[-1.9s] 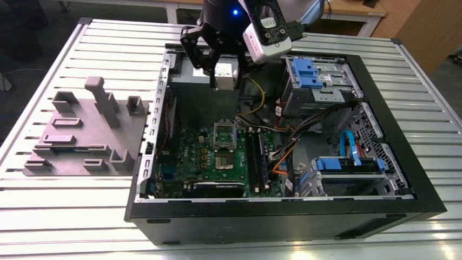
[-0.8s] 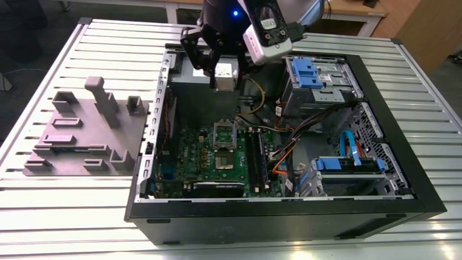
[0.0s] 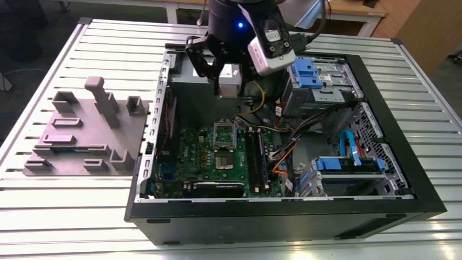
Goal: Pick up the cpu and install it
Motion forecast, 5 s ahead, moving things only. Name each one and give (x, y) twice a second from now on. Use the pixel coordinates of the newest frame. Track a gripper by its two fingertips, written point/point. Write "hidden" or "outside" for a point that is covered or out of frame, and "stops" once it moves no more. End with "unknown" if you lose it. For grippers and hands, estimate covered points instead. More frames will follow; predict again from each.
square silver CPU: (229, 91) (228, 94) (228, 97) (228, 97) (228, 97) (228, 99) (228, 100) (228, 101) (228, 101) (228, 104) (228, 107)
gripper: (240, 95)/(219, 94) (240, 100)/(219, 99) (240, 100)/(219, 99) (240, 101)/(219, 100) (239, 101)/(219, 100) (239, 103)/(219, 102) (240, 104)/(219, 103) (240, 104)/(219, 103) (240, 105)/(219, 104) (240, 108)/(219, 107) (239, 110)/(219, 109)

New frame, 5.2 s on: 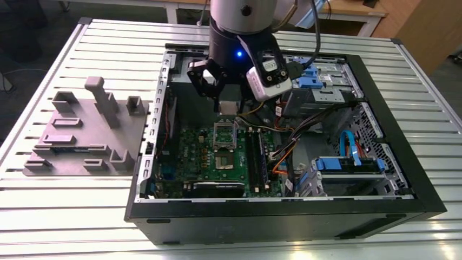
square silver CPU: (228, 108) (228, 111) (228, 114) (227, 118) (227, 120) (227, 122) (227, 122) (227, 124) (227, 125) stops
gripper: (239, 111)/(219, 110) (240, 114)/(219, 113) (239, 118)/(219, 117) (239, 122)/(219, 121) (239, 125)/(219, 124) (239, 125)/(219, 124) (239, 126)/(219, 125) (239, 127)/(219, 127) (239, 129)/(219, 128) stops

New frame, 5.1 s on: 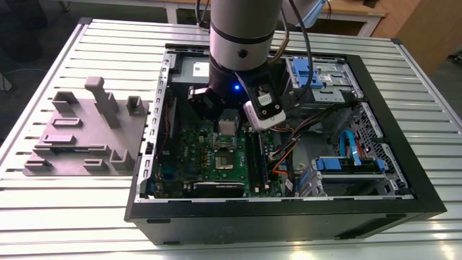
square silver CPU: (227, 128) (227, 129) (227, 129) (227, 129) (227, 131) (226, 133) (226, 136) (226, 136) (226, 137) stops
gripper: (238, 131)/(219, 131) (238, 132)/(219, 131) (238, 132)/(219, 131) (238, 132)/(219, 131) (238, 134)/(219, 134) (238, 136)/(219, 136) (237, 139)/(219, 138) (237, 139)/(219, 139) (237, 140)/(219, 139) (238, 141)/(219, 141) (238, 143)/(219, 143)

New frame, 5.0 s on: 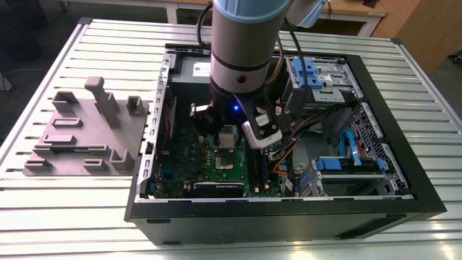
square silver CPU: (227, 141) (228, 143) (228, 144) (228, 147) (228, 148) (228, 148) (228, 149) (228, 151) (228, 153) stops
gripper: (238, 143)/(219, 143) (239, 145)/(221, 144) (239, 147)/(221, 146) (239, 149)/(221, 149) (239, 150)/(221, 150) (239, 150)/(221, 150) (239, 150)/(221, 150) (239, 152)/(221, 151) (238, 155)/(221, 155) stops

